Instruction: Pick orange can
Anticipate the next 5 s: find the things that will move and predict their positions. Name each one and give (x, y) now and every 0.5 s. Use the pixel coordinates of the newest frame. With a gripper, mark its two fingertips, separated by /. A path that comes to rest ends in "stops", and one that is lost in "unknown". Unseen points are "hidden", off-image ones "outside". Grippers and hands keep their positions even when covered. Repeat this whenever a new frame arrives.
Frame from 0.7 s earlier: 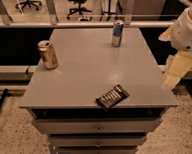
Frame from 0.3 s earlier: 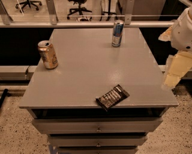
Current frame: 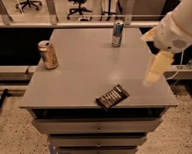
orange can: (48, 55) (48, 55) (48, 55) (48, 55) (48, 55) (48, 55) (48, 55) (48, 55) (48, 55) (47, 53) (45, 50)
robot gripper: (147, 84)/(142, 38) (122, 78)/(116, 35) (112, 76)/(106, 34) (106, 76)/(101, 34) (89, 72)/(87, 32) (77, 69)/(78, 32) (67, 66)/(70, 33) (57, 66)/(62, 35) (49, 65)/(55, 38) (43, 63)/(49, 42) (41, 58)/(47, 44)

